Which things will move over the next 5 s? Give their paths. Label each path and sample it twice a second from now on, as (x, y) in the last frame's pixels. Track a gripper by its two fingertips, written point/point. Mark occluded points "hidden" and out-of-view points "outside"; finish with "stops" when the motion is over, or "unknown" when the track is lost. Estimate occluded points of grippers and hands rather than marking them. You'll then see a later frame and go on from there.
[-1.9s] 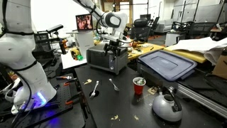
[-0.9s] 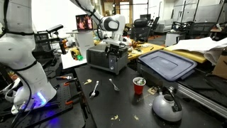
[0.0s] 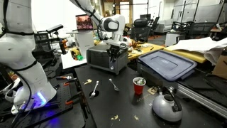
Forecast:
gripper: (114, 62)/(111, 61) (113, 62)/(111, 61) (113, 61)/(111, 61) (113, 61)/(112, 61) (114, 61)/(113, 61) (115, 61)/(113, 61) (115, 61)/(114, 61) (116, 61)/(115, 62) (117, 61)/(117, 62) (121, 59)/(117, 63) (132, 53)/(123, 58)

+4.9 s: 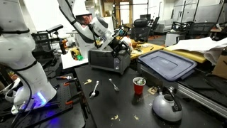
gripper: (130, 54)/(121, 60) (132, 52)/(123, 56) (131, 50)/(123, 52) (132, 48)/(125, 49) (130, 50)/(125, 49) (130, 50)/(129, 50) (136, 51)/(136, 51) (139, 51)/(139, 51) (133, 54)/(133, 54) (128, 53)/(128, 53) (122, 51)/(122, 51)

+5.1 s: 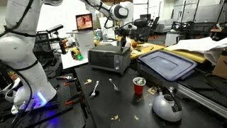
gripper: (122, 51)/(122, 51) (123, 49)/(123, 49) (127, 50)/(127, 49) (130, 55)/(130, 55) (127, 55)/(127, 55) (124, 56)/(124, 56) (120, 57)/(120, 57) (121, 56)/(121, 56) (124, 51)/(124, 51) (124, 45)/(121, 45) (120, 38)/(112, 37)

